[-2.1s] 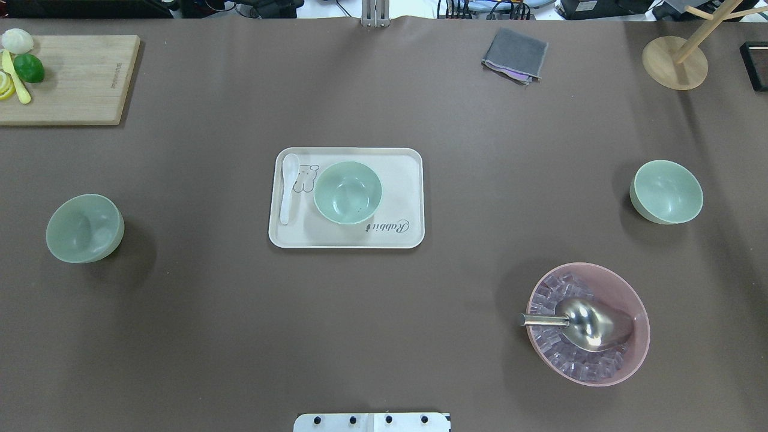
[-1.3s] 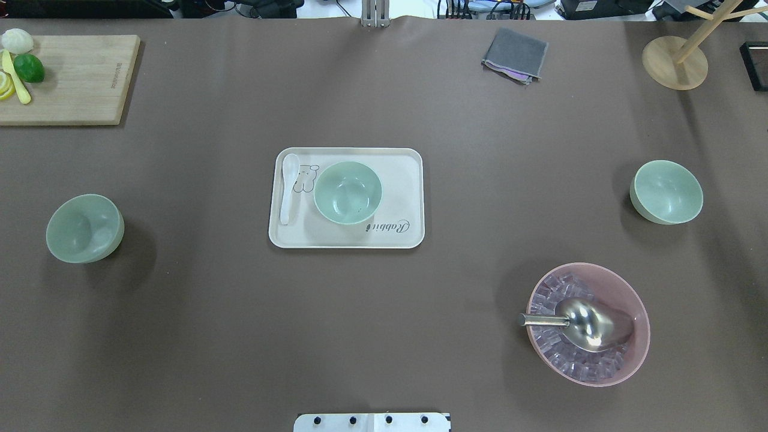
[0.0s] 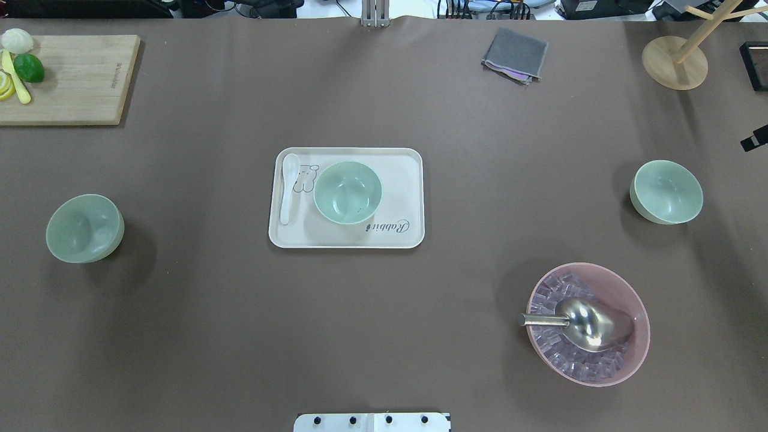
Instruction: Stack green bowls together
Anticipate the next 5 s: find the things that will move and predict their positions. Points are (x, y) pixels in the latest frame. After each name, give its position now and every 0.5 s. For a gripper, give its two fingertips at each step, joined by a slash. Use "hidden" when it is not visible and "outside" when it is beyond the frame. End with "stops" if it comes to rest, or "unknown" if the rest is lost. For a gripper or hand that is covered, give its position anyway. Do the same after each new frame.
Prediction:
pale green bowl: (666, 192) (666, 192) (666, 192) (661, 185) (633, 149) (551, 117) (478, 133) (415, 151) (372, 166) (346, 178) (345, 183)
pale green bowl: (85, 228) (85, 228) (85, 228) (85, 228) (85, 228) (85, 228) (87, 228) (105, 224) (151, 190) (191, 160) (220, 148)
robot's left gripper: outside outside outside outside outside/(17, 174) (25, 203)/(59, 211) (51, 221)/(75, 227) (79, 219)/(81, 220) (135, 179)/(137, 179) (161, 163)/(162, 163) (182, 154)/(184, 154)
robot's right gripper: (743, 146)/outside (704, 165)/(739, 158) (677, 186)/(707, 178) (679, 187)/(685, 185) (658, 145)/(660, 144) (579, 123)/(581, 123) (507, 144)/(509, 145) (450, 164)/(452, 165) (395, 182)/(398, 183) (378, 192)/(380, 192) (375, 195)/(379, 197)

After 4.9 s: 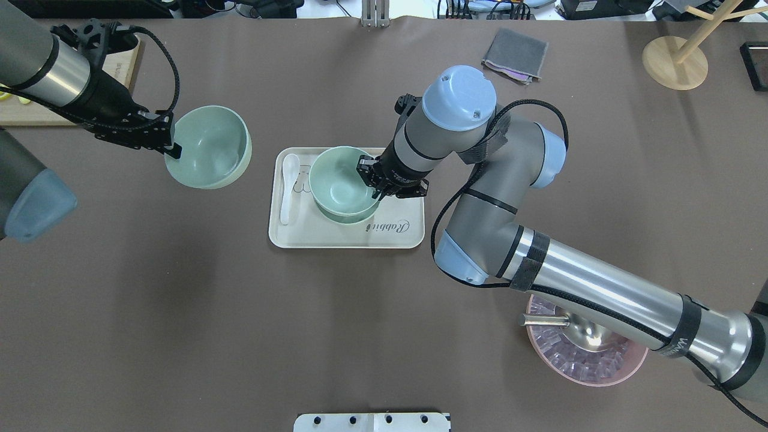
pale green bowl: (208, 146) (264, 156) (294, 165) (320, 175) (345, 184) stops
robot's left gripper: (177, 153)/(179, 153) (230, 164)/(232, 164) (294, 187)/(296, 187) (320, 197)/(322, 197) (322, 190)/(324, 190) (286, 160)/(323, 152) (207, 131)/(250, 126) (55, 129)/(98, 140) outside outside outside
robot's right gripper: (376, 195)/(379, 196) (370, 186)/(396, 197) (439, 139)/(481, 159) (503, 129)/(543, 145) (511, 128)/(551, 143) (512, 126)/(552, 141) (561, 118)/(600, 129) (678, 129)/(715, 129) outside outside outside

